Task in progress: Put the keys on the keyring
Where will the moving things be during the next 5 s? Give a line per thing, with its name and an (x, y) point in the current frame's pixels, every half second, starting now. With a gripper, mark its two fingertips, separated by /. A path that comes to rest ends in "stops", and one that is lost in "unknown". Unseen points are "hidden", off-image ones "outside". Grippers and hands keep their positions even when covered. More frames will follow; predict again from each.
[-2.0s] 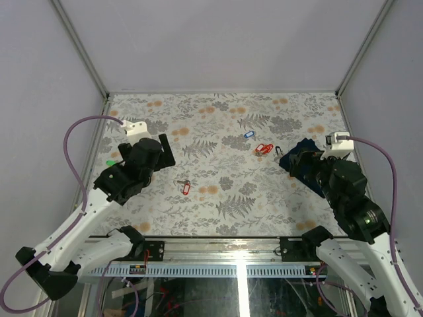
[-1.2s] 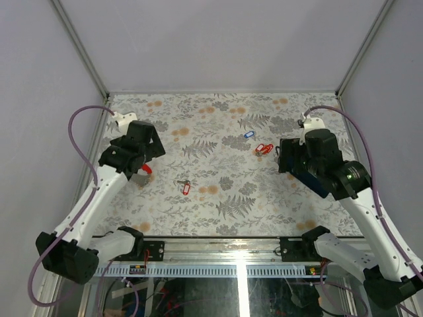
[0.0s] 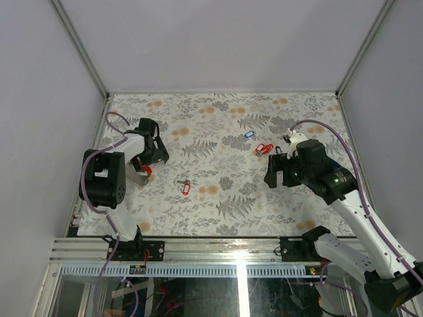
metal keyring holder with red handle: (137, 174) (143, 175) (168, 184) (194, 192) (196, 196) (198, 201) (199, 203) (199, 203) (199, 203) (203, 205) (212, 209)
key with green tag: hidden hidden hidden (174, 170) hidden hidden hidden (192, 180) hidden hidden (203, 183)
key with yellow tag: hidden hidden hidden (169, 172) hidden hidden hidden (187, 180) (187, 180) (190, 182) (196, 185)
key with red tag: (186, 187) (188, 188) (198, 192) (208, 197) (215, 197) (221, 198) (225, 198) (225, 198) (225, 198) hidden hidden
robot's left gripper: (144, 170)/(162, 161) (147, 170)/(165, 161) (173, 177)/(193, 173) (201, 193)/(222, 194) (209, 207)/(230, 210) (205, 185)/(228, 187) (167, 178)/(188, 171) (163, 181)/(184, 173) (159, 180)/(180, 172) (159, 179)/(180, 171) (162, 181)/(182, 173)
robot's right gripper: (265, 180)/(287, 176) (264, 182)/(285, 178) (264, 182)/(285, 178) (265, 181)/(287, 178) (270, 179)/(292, 178) (271, 176)/(293, 175) (252, 181)/(266, 179) (214, 192)/(229, 187) (201, 198)/(216, 192) (206, 202)/(213, 199) (219, 207)/(225, 205)

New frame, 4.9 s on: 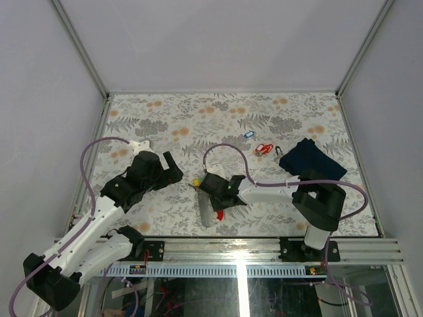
metal keyring holder with red handle: (210, 208) (221, 219) stops
key with green tag: (201, 182) (214, 193) stops
key with yellow tag: (195, 184) (207, 191) (207, 192) hidden hidden (208, 192) stops
robot's left gripper: (161, 180)/(181, 172) (173, 188)/(192, 184) (192, 200)/(207, 199) (203, 200)/(210, 200) (205, 200)/(210, 200) (204, 202)/(209, 202) (207, 202)/(210, 202) (208, 200)/(208, 200) (202, 196)/(207, 196) (189, 186)/(195, 186) (185, 186)/(192, 186)
robot's right gripper: (217, 206)/(223, 204) (226, 212)/(233, 209) (235, 203)/(243, 201) (241, 202)/(248, 201) (240, 203)/(247, 201) (240, 202)/(247, 200) (240, 201)/(247, 200) (240, 200)/(247, 199) (240, 202)/(249, 200) (228, 200)/(236, 198) (217, 210)/(226, 207)

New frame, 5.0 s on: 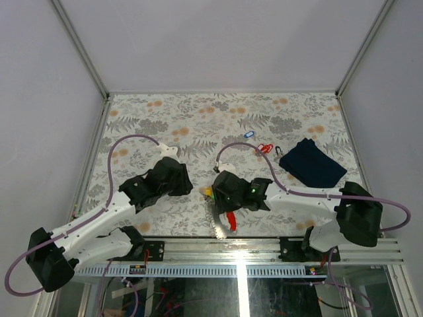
robot's left gripper: (185, 186)/(192, 186) (184, 189)/(191, 188) (185, 196)/(191, 195) (187, 197)/(192, 196) (187, 197)/(193, 196) (192, 203)/(194, 203) (197, 205)/(199, 205) (198, 207)/(199, 206) (198, 207)/(198, 207) (200, 204)/(200, 204) (201, 204)/(201, 204)
robot's right gripper: (217, 209)/(225, 206) (204, 202)/(213, 201) (204, 203)/(211, 202) (207, 199)/(214, 198) (205, 199)/(211, 199) (206, 199)/(212, 198) (205, 200)/(209, 199) stops

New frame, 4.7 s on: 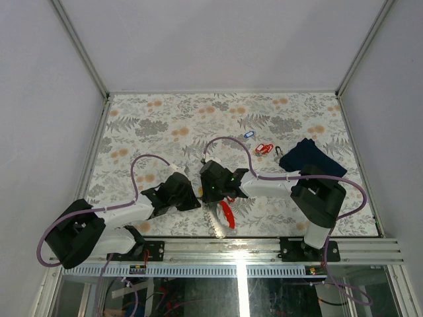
robot's right gripper: (204, 200)/(208, 199) (204, 201)/(208, 200) (205, 202)/(208, 201) (207, 201)/(211, 200) (209, 197)/(213, 196) (210, 198)/(213, 197) (209, 198)/(213, 197) (209, 198)/(212, 198) (207, 197)/(208, 197) (210, 193)/(213, 192) (207, 193)/(211, 192)

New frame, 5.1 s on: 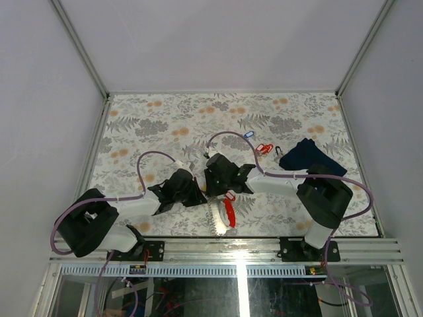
robot's left gripper: (206, 200)/(207, 200) (206, 200)/(207, 200) (207, 200)/(207, 200) (199, 198)/(199, 198) (198, 203)/(198, 203) (209, 201)/(209, 201) stops
robot's right gripper: (208, 193)/(211, 192) (209, 196)/(212, 195) (209, 199)/(210, 198) (212, 197)/(212, 197) (213, 198)/(217, 197) (213, 202)/(217, 202) (212, 202)/(217, 202) (217, 204)/(222, 203) stops

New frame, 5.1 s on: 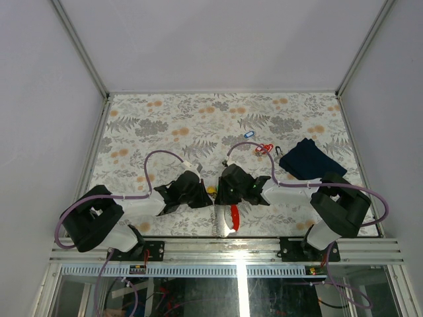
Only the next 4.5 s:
metal keyring holder with red handle: (226, 219) (226, 219) (226, 219) (226, 219) (225, 220) (222, 210) (223, 195) (225, 197) (230, 213) (228, 222)
key with green tag: (217, 191) (217, 191) (217, 191) hidden hidden hidden (213, 190) (220, 190) (225, 198) (226, 203)
robot's left gripper: (212, 202)/(212, 202) (212, 202)/(212, 202) (212, 202)/(212, 202) (212, 202)/(212, 202) (212, 202)/(212, 202) (198, 182)/(201, 182) (190, 175)/(193, 175) (195, 172)/(198, 173) (192, 174)/(195, 176) (205, 181)/(208, 189)
robot's right gripper: (216, 202)/(220, 202) (215, 203)/(219, 203) (215, 202)/(220, 202) (213, 202)/(217, 202) (215, 202)/(215, 202) (215, 193)/(215, 193) (218, 184)/(218, 184) (224, 189)/(224, 189) (230, 202)/(230, 202) (231, 209)/(231, 209)

